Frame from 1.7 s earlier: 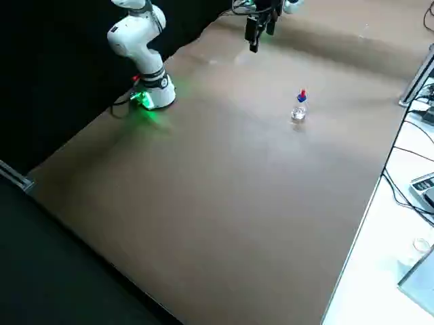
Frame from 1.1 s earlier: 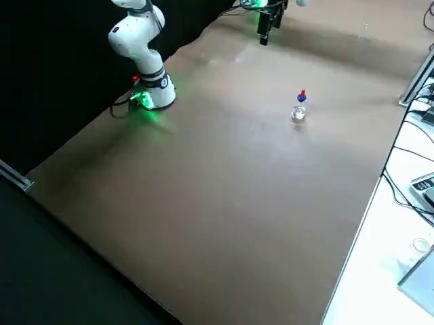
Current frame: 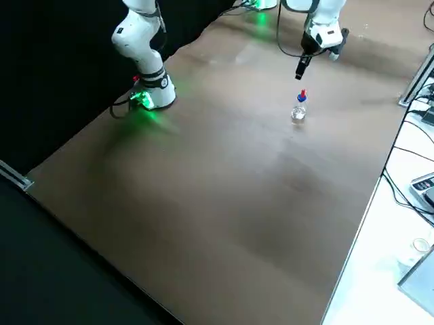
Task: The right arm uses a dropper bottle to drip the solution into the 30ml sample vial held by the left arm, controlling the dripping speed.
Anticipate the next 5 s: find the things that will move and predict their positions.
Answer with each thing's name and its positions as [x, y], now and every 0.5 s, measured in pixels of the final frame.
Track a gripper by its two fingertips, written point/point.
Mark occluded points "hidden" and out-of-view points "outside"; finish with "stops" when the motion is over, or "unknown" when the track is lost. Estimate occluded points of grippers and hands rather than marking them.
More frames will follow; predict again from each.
robot's left gripper: outside outside outside [371, 1]/[387, 7] [367, 15]/[383, 20] [359, 24]/[374, 29] [357, 29]/[372, 34] [356, 31]/[370, 35] [358, 32]/[366, 35] stops
robot's right gripper: [298, 78]/[304, 65] [303, 89]/[308, 76] [303, 94]/[308, 84] [302, 96]/[306, 89] stops

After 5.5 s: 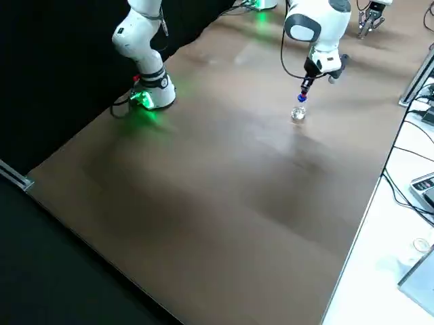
dropper with red bulb: [302, 100] [303, 93] [305, 87] [306, 82] [308, 74] [311, 65] [313, 55] [315, 45] [316, 39] [318, 32] [323, 23]
clear glass sample vial: [363, 31] [362, 31] [361, 32] hidden hidden hidden hidden [330, 41] stops
robot's left gripper: [360, 33]/[365, 35] [362, 32]/[367, 34] [358, 33]/[364, 35] [351, 33]/[357, 35] [338, 38]/[344, 40] [336, 39]/[342, 41] [327, 43]/[333, 45] stops
robot's right gripper: [304, 93]/[305, 91] [306, 84]/[307, 82] [307, 80]/[308, 78] [308, 74]/[309, 72] [310, 68]/[311, 65] [312, 57]/[313, 55] [314, 49]/[316, 46] [316, 37]/[318, 35] [316, 30]/[318, 28] [317, 25]/[318, 23] [321, 15]/[323, 12]

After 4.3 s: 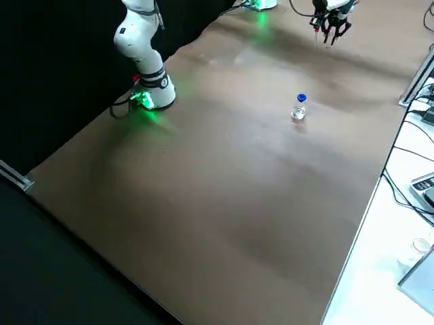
dropper with red bulb: [316, 36] [321, 27] [326, 18] [329, 16] [330, 19] [330, 21] stops
robot's right gripper: [316, 28]/[318, 25] [317, 21]/[319, 18] [326, 8]/[328, 6] [329, 9]/[330, 6] [329, 13]/[331, 10] [329, 16]/[330, 13] stops

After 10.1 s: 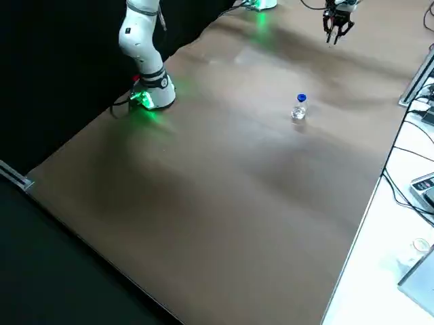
clear glass sample vial: [332, 41] [337, 39] [342, 38] [345, 37] [338, 39] [332, 40] stops
robot's left gripper: [330, 43]/[336, 44] [330, 43]/[336, 44] [335, 42]/[341, 43] [343, 39]/[349, 40] [333, 42]/[339, 43] [327, 44]/[333, 45] stops

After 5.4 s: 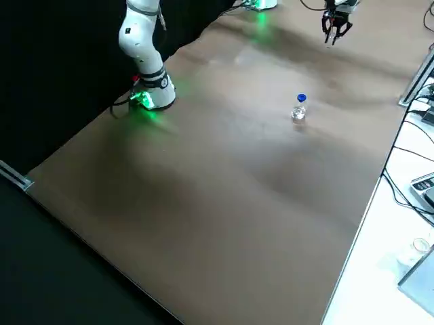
dropper with red bulb: [332, 24] [332, 24] [332, 24] [332, 24] [333, 24] [336, 25] [338, 26] [326, 49] [314, 73] [306, 82] [303, 81]
clear glass sample vial: [330, 41] [330, 41] [330, 41] [330, 41] [333, 40] [337, 39] [341, 38] [347, 38] [353, 38] [355, 40] [354, 41]
robot's left gripper: [328, 43]/[334, 45] [328, 43]/[334, 45] [328, 43]/[334, 45] [328, 43]/[334, 45] [328, 43]/[334, 45] [328, 43]/[334, 45] [338, 41]/[344, 42] [353, 33]/[358, 34] [355, 32]/[361, 34] [352, 40]/[357, 42] [352, 41]/[358, 43]
robot's right gripper: [331, 17]/[332, 14] [331, 17]/[332, 15] [331, 17]/[332, 15] [331, 17]/[331, 16] [331, 17]/[332, 16] [335, 16]/[336, 15] [338, 18]/[339, 17] [329, 41]/[330, 40] [316, 67]/[317, 66] [308, 74]/[308, 74] [306, 74]/[306, 73]

